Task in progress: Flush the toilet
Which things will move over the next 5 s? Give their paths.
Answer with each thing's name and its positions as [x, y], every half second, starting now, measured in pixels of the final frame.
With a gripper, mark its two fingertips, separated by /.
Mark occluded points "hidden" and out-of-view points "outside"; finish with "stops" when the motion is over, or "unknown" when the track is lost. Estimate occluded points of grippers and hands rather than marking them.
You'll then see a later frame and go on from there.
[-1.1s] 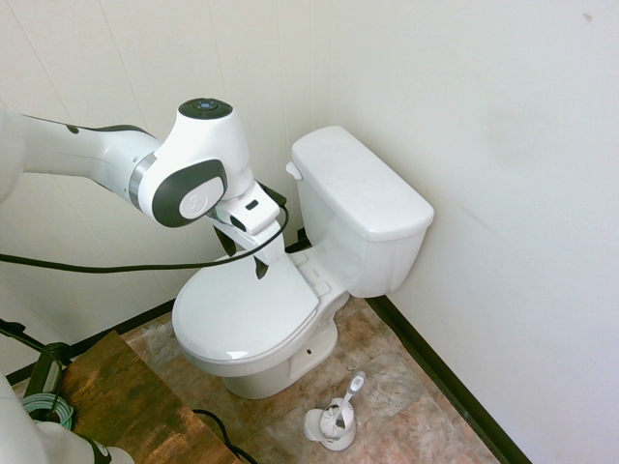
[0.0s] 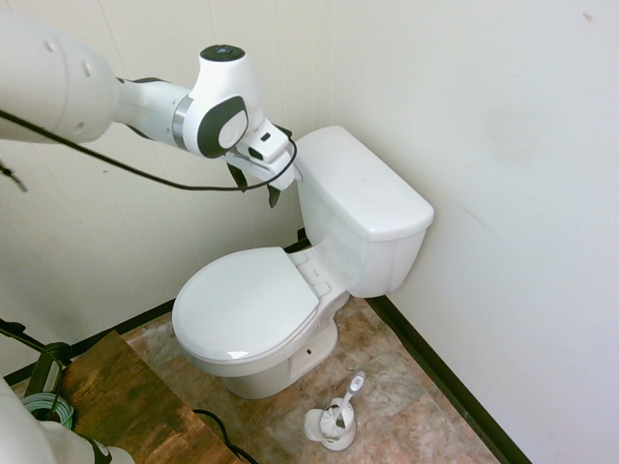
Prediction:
robot gripper: [244, 192]/[272, 208] [257, 165]/[282, 179] [258, 164]/[282, 177] [270, 160]/[288, 170] [279, 161]/[289, 166] [287, 163]/[289, 164] [287, 167]/[289, 169] [288, 172]/[290, 173] [287, 171]/[289, 172] [277, 163]/[280, 164] [273, 164]/[276, 166]

